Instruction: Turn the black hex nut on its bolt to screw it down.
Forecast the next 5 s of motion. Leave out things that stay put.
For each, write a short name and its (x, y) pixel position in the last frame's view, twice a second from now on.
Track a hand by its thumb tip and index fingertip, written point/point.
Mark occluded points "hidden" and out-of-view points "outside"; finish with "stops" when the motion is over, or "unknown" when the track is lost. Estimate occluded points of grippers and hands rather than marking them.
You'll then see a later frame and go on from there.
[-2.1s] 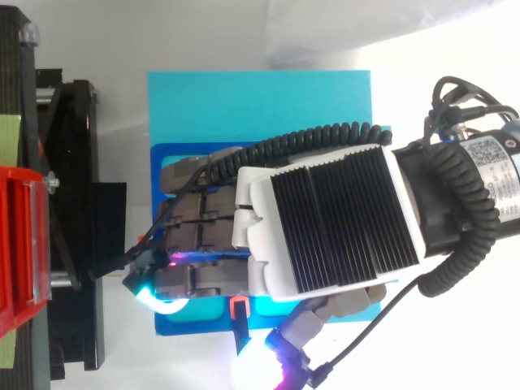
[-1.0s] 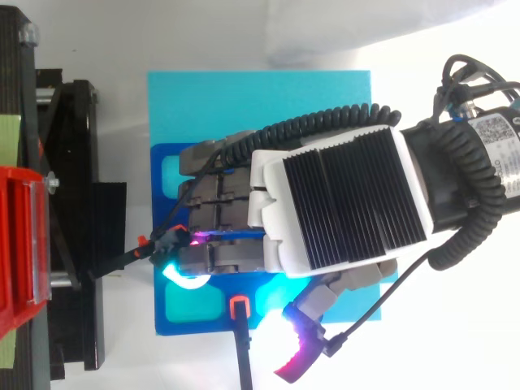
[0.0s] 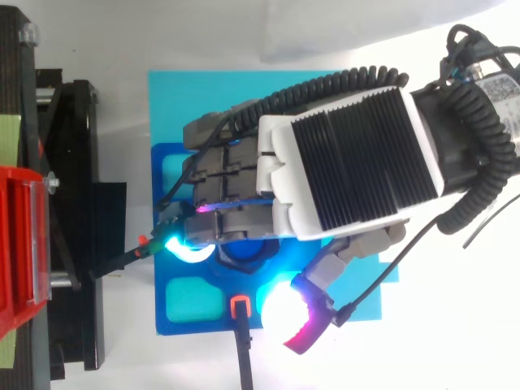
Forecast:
five-fingered robot hand: (283, 319)/(190, 247) (294, 291)/(198, 222) (302, 269)/(205, 202) (302, 272)/(203, 205) (295, 301)/(197, 233) (289, 330)/(191, 262) (286, 340)/(187, 272) (288, 329)/(188, 263) (296, 307)/(189, 241) (295, 306)/(187, 237) (294, 305)/(185, 234)

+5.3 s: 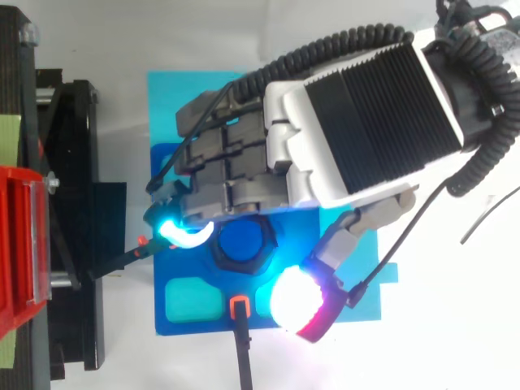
five-fingered robot hand: (293, 305)/(184, 232) (279, 346)/(174, 271) (272, 368)/(170, 292) (278, 352)/(176, 278) (289, 324)/(184, 252) (300, 295)/(193, 225) (301, 290)/(194, 219) (288, 331)/(176, 250) (283, 374)/(172, 293) (284, 377)/(174, 299) (287, 371)/(178, 295)

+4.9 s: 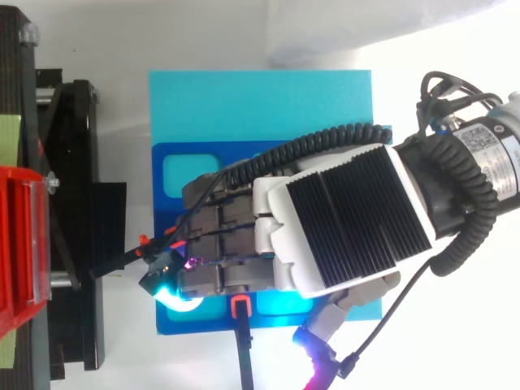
five-fingered robot hand: (286, 372)/(177, 296) (293, 366)/(182, 292) (296, 339)/(185, 280) (295, 311)/(186, 270) (282, 285)/(184, 267) (279, 281)/(184, 267) (276, 280)/(181, 266) (275, 281)/(179, 264) (275, 280)/(179, 263) (283, 302)/(167, 269) (355, 291)/(226, 258)

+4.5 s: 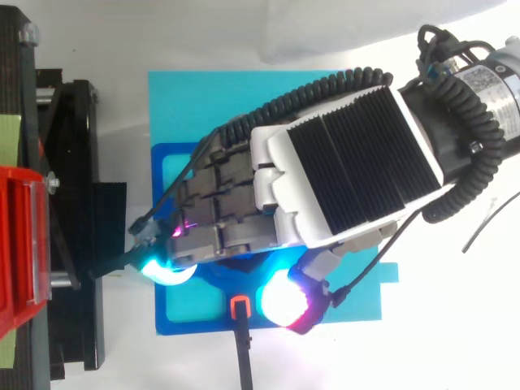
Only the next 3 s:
five-fingered robot hand: (283, 302)/(167, 269) (355, 291)/(226, 258) outside (518, 175)/(486, 88) (518, 180)/(488, 92) (518, 186)/(490, 95) (518, 191)/(492, 99)

